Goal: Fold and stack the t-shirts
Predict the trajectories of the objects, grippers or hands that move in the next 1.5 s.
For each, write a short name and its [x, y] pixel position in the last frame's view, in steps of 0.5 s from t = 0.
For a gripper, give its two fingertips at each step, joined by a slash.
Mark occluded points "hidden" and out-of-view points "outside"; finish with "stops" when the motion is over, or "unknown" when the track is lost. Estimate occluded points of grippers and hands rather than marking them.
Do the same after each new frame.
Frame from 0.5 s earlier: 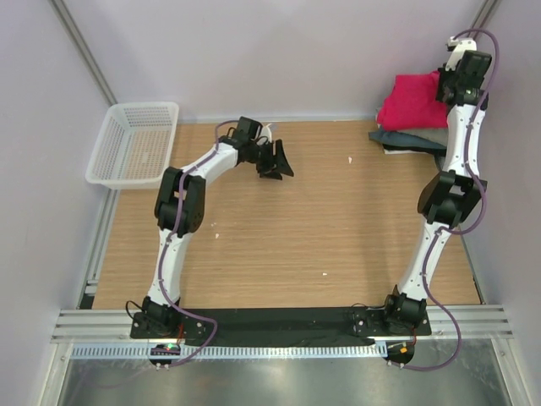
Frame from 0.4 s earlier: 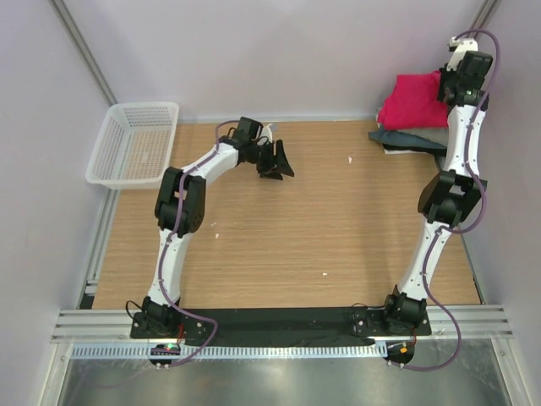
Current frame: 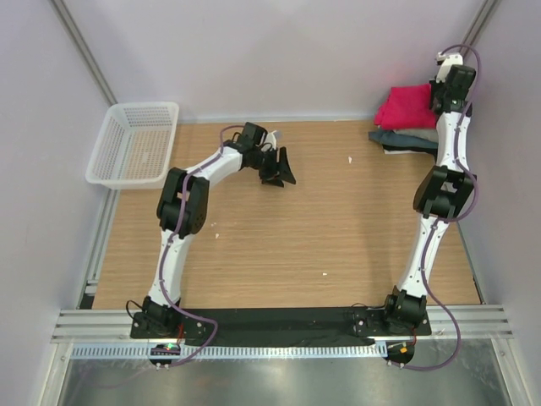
robot's left gripper: [285, 185]/[295, 182] [287, 187]/[299, 185] [248, 113]/[275, 122] [207, 153]/[237, 160]
robot's right gripper: [437, 100]/[438, 100] [437, 94]/[456, 93] [441, 80]/[484, 79] [398, 204]/[431, 211]

